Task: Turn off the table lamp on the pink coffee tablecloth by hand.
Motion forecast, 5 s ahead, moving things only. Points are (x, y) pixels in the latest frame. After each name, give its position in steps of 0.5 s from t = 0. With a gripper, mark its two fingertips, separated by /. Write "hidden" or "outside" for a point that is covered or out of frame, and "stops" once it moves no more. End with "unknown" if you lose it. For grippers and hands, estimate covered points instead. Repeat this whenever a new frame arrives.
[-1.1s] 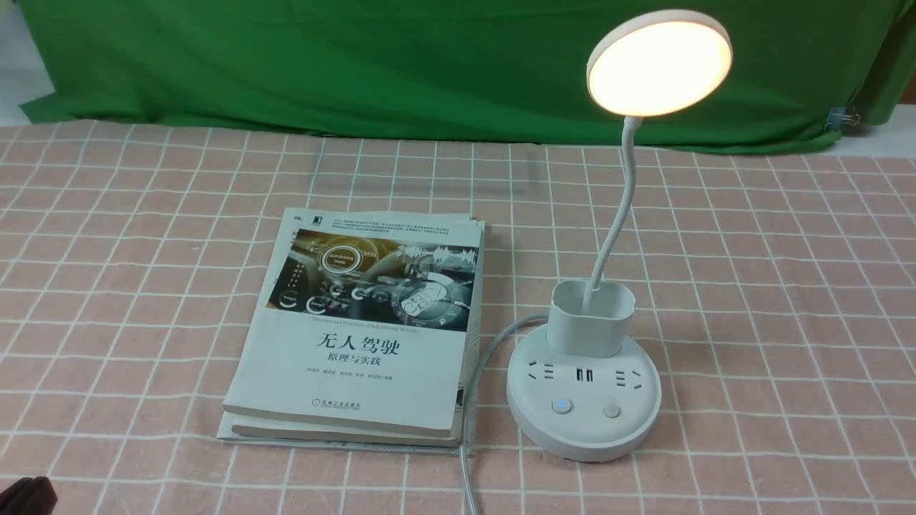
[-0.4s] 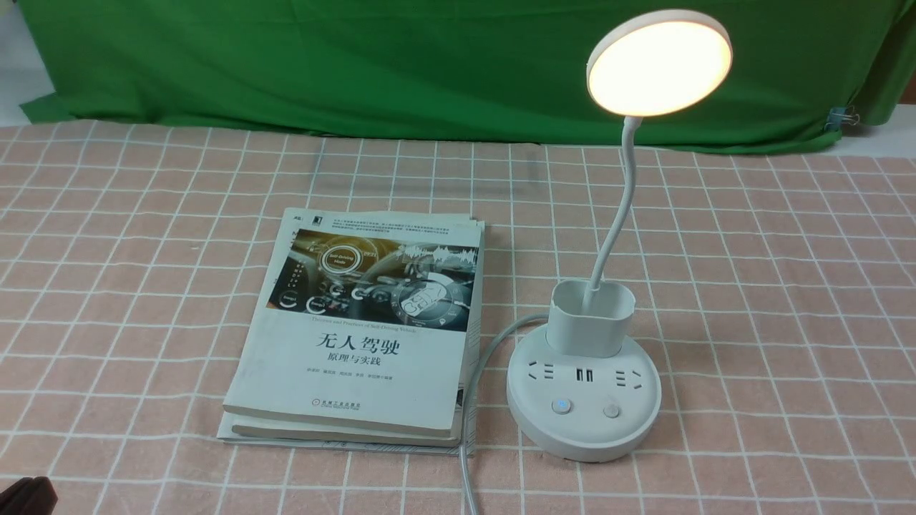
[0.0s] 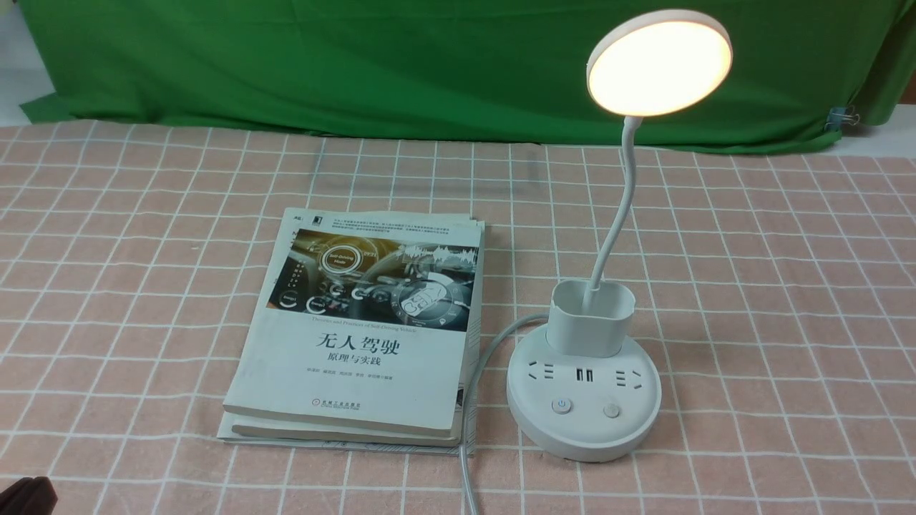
robot's right gripper: outside outside outside outside (736, 403)/(741, 402) (585, 366)/(590, 365) (589, 368)/(594, 367) (587, 374)/(593, 372) (588, 365)/(594, 363) (590, 366)/(596, 364) (604, 346)/(610, 344)

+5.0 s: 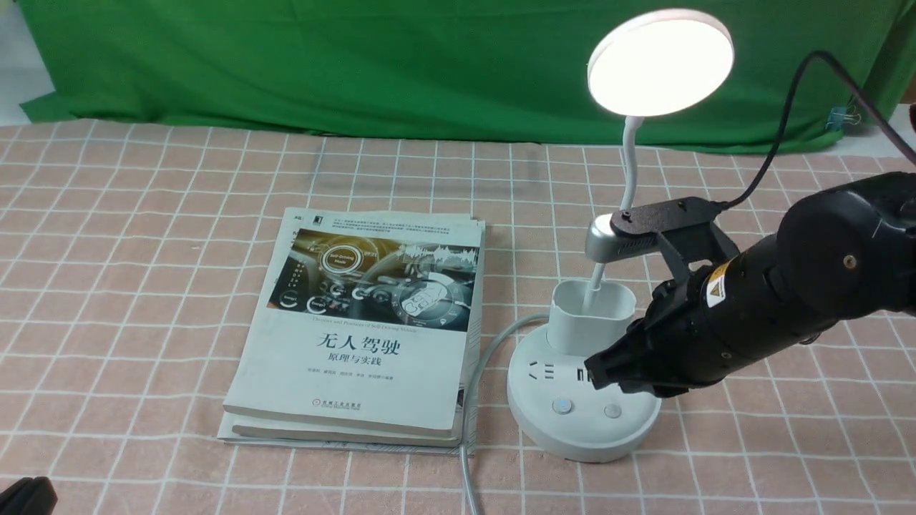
robot's right gripper: (605, 344)/(611, 342) (590, 375)/(596, 373) (607, 358)/(613, 356) (692, 377)/(701, 374) (799, 354)/(803, 352) outside outside outside stops

